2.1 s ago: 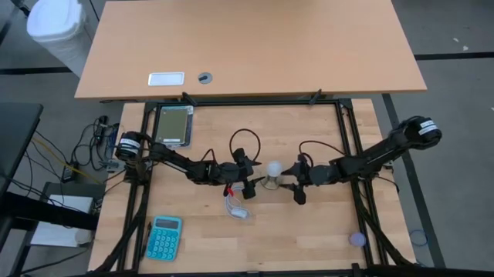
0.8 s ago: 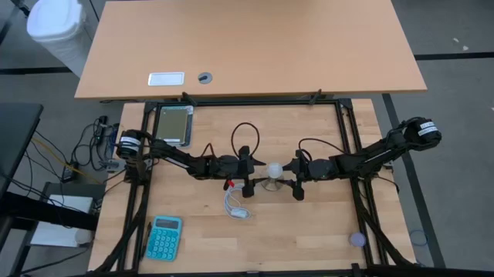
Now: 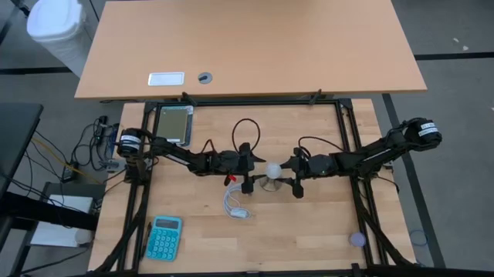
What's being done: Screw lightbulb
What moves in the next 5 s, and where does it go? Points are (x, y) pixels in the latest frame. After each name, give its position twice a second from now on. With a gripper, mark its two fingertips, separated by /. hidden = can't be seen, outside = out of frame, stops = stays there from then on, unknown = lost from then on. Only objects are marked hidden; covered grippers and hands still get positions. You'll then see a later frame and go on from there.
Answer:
white coiled power cord: (237, 202) (237, 202) (237, 202) (237, 199) (238, 193) (242, 187) (245, 180) (247, 175) stops
robot's left gripper: (266, 162)/(267, 175) (267, 165)/(268, 179) (267, 164)/(269, 177) (267, 162)/(269, 175) (263, 156)/(267, 168) (260, 158)/(264, 171) (252, 173)/(254, 186) (244, 174)/(246, 187) (250, 179)/(252, 192) (257, 181)/(259, 194) (259, 183)/(261, 196)
robot's right gripper: (276, 179)/(276, 169) (277, 181)/(277, 170) (277, 178)/(277, 168) (278, 183)/(278, 172) (280, 191)/(279, 180) (281, 190)/(280, 179) (283, 189)/(284, 179) (286, 185)/(287, 175) (285, 188)/(287, 177) (288, 185)/(290, 173) (290, 184)/(292, 172)

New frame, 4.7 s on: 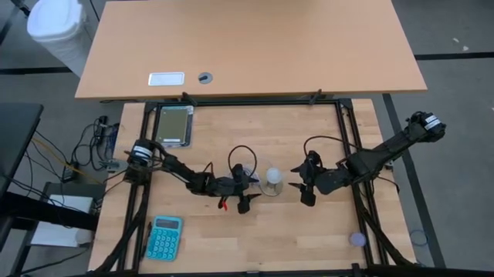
white coiled power cord: (248, 175) (248, 177) (248, 178) (249, 181) (247, 186) (247, 184) (247, 183) (247, 181) stops
robot's left gripper: (259, 182)/(262, 194) (259, 184)/(261, 196) (264, 181)/(267, 194) (263, 183)/(264, 197) (272, 177)/(274, 190) (275, 178)/(278, 189) (275, 178)/(278, 186) (275, 178)/(278, 189) (278, 174)/(282, 190) (281, 175)/(285, 188) (281, 176)/(284, 186)

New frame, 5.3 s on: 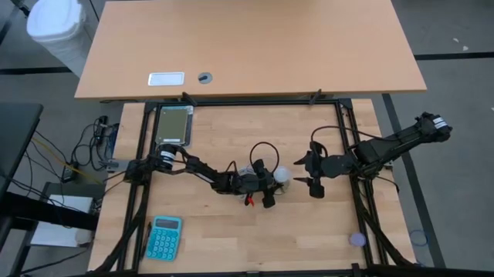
white light bulb: (282, 175) (282, 175) (281, 175) (281, 175) (280, 175) (279, 175) (278, 173) (279, 173) (280, 175) (281, 176) (283, 189)
round lamp socket base: (279, 184) (279, 184) (278, 184) (278, 184) (277, 184) (277, 184) (276, 183) (276, 183) (277, 185) (278, 186) (279, 199)
robot's left gripper: (281, 177)/(284, 185) (281, 177)/(284, 185) (281, 177)/(283, 186) (280, 177)/(283, 186) (280, 177)/(283, 186) (280, 176)/(283, 185) (278, 174)/(282, 182) (277, 173)/(281, 181) (278, 175)/(281, 183) (280, 180)/(283, 188) (283, 192)/(283, 202)
robot's right gripper: (295, 179)/(295, 165) (289, 183)/(288, 165) (281, 185)/(280, 167) (278, 185)/(278, 168) (277, 182)/(278, 170) (276, 182)/(277, 171) (273, 180)/(277, 170) (269, 178)/(276, 170) (271, 186)/(278, 173) (282, 190)/(284, 173) (287, 196)/(280, 181)

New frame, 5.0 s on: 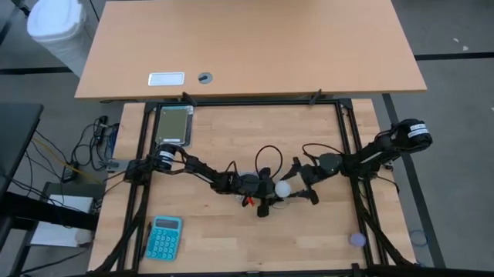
white light bulb: (283, 189) (282, 193) (282, 192) (282, 192) (282, 189) (281, 181) (280, 174) (279, 172) (278, 173) (280, 182) (282, 191)
round lamp socket base: (279, 199) (277, 206) (277, 205) (278, 204) (279, 201) (279, 191) (278, 184) (276, 182) (276, 183) (276, 193) (277, 202)
robot's left gripper: (283, 192)/(283, 202) (283, 201)/(279, 209) (283, 199)/(280, 208) (284, 196)/(281, 205) (284, 193)/(282, 202) (283, 180)/(284, 189) (279, 172)/(282, 181) (276, 170)/(280, 179) (276, 170)/(280, 178) (281, 179)/(283, 188) (283, 197)/(280, 206)
robot's right gripper: (287, 196)/(280, 181) (284, 205)/(275, 191) (282, 203)/(274, 190) (281, 201)/(275, 192) (280, 197)/(275, 188) (278, 190)/(276, 181) (273, 182)/(275, 174) (270, 178)/(275, 171) (269, 181)/(275, 172) (282, 195)/(284, 176) (286, 200)/(282, 183)

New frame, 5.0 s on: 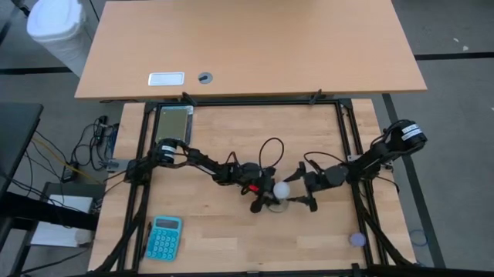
white light bulb: (282, 191) (280, 193) (280, 193) (280, 191) (282, 187) (282, 184) (281, 179) (281, 177) (282, 180) (282, 190) (280, 186)
round lamp socket base: (277, 202) (276, 206) (276, 206) (277, 203) (279, 199) (279, 196) (278, 189) (278, 187) (279, 189) (277, 199) (276, 198)
white coiled power cord: (249, 179) (249, 179) (249, 179) (249, 178) (249, 176) (249, 175) (250, 173) (250, 172) (251, 172) (260, 170) (268, 169)
robot's left gripper: (283, 197)/(280, 206) (282, 200)/(278, 209) (283, 200)/(279, 209) (284, 193)/(282, 202) (284, 184)/(284, 194) (284, 184)/(284, 193) (283, 175)/(285, 185) (281, 168)/(284, 178) (282, 174)/(285, 183) (285, 191)/(284, 200) (285, 193)/(281, 201)
robot's right gripper: (286, 200)/(282, 183) (279, 206)/(272, 191) (276, 203)/(272, 193) (276, 198)/(274, 189) (277, 194)/(277, 186) (276, 194)/(277, 185) (275, 185)/(278, 177) (272, 178)/(276, 170) (271, 190)/(277, 173) (283, 200)/(283, 182) (284, 195)/(282, 178)

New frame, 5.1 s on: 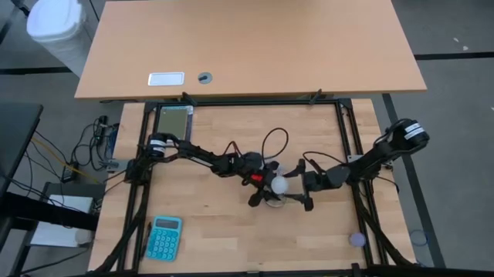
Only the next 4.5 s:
white light bulb: (279, 185) (279, 183) (279, 182) (280, 179) (282, 175) (283, 171) (283, 171) (283, 172) (282, 170) (279, 166)
round lamp socket base: (276, 197) (275, 196) (275, 196) (276, 192) (278, 187) (279, 181) (279, 181) (278, 181) (277, 179) (275, 177)
white coiled power cord: (269, 168) (270, 168) (271, 168) (271, 166) (271, 162) (272, 159) stops
robot's left gripper: (285, 191)/(280, 200) (284, 191)/(280, 200) (284, 191)/(280, 199) (284, 187)/(281, 196) (284, 176)/(284, 184) (283, 170)/(285, 178) (281, 167)/(283, 175) (282, 171)/(284, 179) (280, 168)/(283, 178) (277, 167)/(279, 181)
robot's right gripper: (282, 196)/(280, 179) (279, 195)/(275, 179) (277, 192)/(273, 178) (275, 188)/(274, 180) (276, 182)/(277, 174) (274, 179)/(277, 171) (272, 177)/(276, 170) (275, 190)/(279, 173) (284, 189)/(287, 172) (288, 191)/(290, 174)

